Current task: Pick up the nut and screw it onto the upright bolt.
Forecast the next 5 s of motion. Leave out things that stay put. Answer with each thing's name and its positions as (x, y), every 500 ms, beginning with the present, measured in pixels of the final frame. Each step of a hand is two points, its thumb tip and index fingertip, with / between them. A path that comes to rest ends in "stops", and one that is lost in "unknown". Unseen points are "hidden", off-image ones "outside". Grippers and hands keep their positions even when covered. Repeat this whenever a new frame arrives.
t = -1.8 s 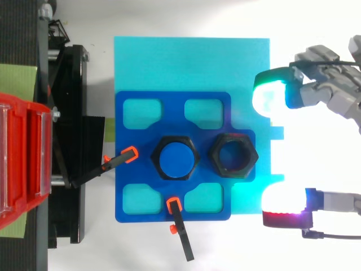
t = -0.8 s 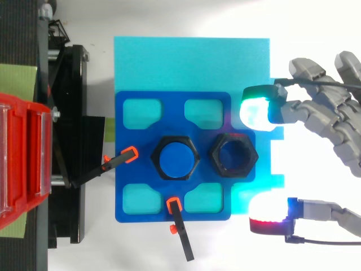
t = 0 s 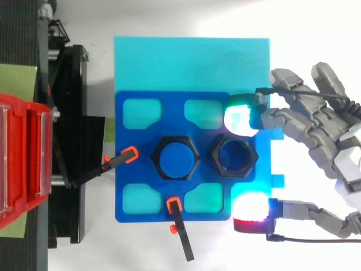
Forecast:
black hexagonal nut: (234, 155) (235, 157) (236, 158) (236, 157) (236, 156) (240, 153) (249, 136) (234, 117) (203, 140) (188, 152) (185, 157)
robot hand with glowing fingertips: (240, 205)/(232, 124) (237, 200)/(229, 125) (235, 196)/(227, 127) (234, 190)/(227, 126) (234, 189)/(227, 124) (239, 187)/(230, 120) (249, 174)/(238, 99) (239, 158)/(220, 76) (216, 181)/(179, 101) (202, 187)/(164, 117) (199, 192)/(162, 125)

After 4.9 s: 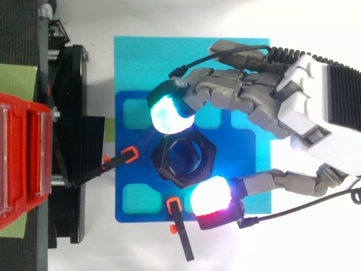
black hexagonal nut: (186, 158) (185, 157) (184, 155) (180, 157) (178, 157) (178, 158) (179, 161) (179, 161) (178, 162) stops
robot hand with glowing fingertips: (199, 191)/(162, 125) (198, 192)/(162, 125) (197, 191)/(162, 123) (192, 193)/(158, 124) (189, 193)/(157, 123) (188, 193)/(158, 125) (188, 196)/(157, 128) (188, 199)/(157, 128) (188, 200)/(156, 130) (187, 201)/(155, 131) (187, 197)/(156, 126)

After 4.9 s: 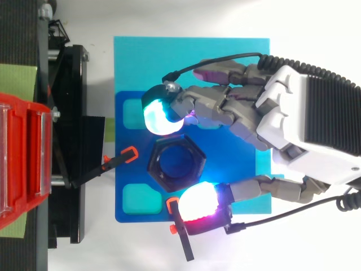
robot hand with glowing fingertips: (187, 198)/(155, 127) (188, 193)/(159, 123) (190, 189)/(163, 117) (193, 186)/(168, 110) (194, 185)/(170, 105) (193, 187)/(159, 101) (187, 192)/(136, 101) (183, 197)/(128, 113) (182, 203)/(134, 124) (181, 205)/(135, 127) (186, 200)/(145, 126)

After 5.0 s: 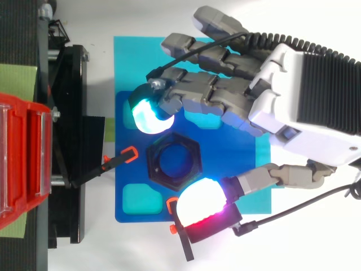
robot hand with glowing fingertips: (186, 200)/(145, 126) (184, 200)/(151, 130) (184, 196)/(159, 132) (183, 191)/(167, 133) (187, 179)/(180, 132) (196, 166)/(201, 132) (222, 133)/(210, 84) (221, 127)/(170, 44) (185, 173)/(114, 89) (186, 196)/(116, 124) (191, 210)/(126, 146)

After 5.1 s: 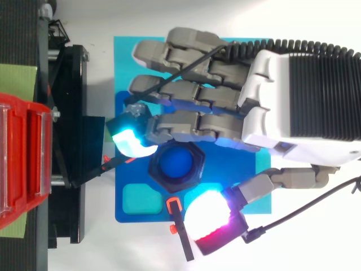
robot hand with glowing fingertips: (192, 212)/(128, 151) (192, 215)/(126, 152) (193, 213)/(133, 154) (196, 206)/(138, 151) (199, 191)/(156, 136) (203, 171)/(188, 128) (205, 155)/(158, 98) (208, 161)/(114, 82) (211, 204)/(119, 128) (208, 230)/(121, 156) (203, 234)/(122, 161)

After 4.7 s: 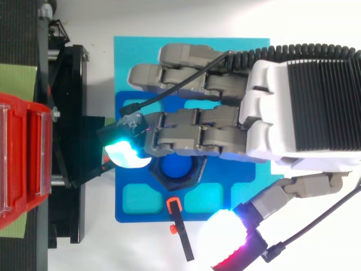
robot hand with glowing fingertips: (205, 237)/(120, 161) (201, 233)/(124, 161) (200, 228)/(129, 158) (198, 223)/(134, 154) (196, 214)/(143, 148) (194, 199)/(155, 139) (198, 184)/(175, 135) (201, 169)/(196, 131) (209, 142)/(152, 82) (209, 145)/(140, 78) (201, 176)/(128, 107)

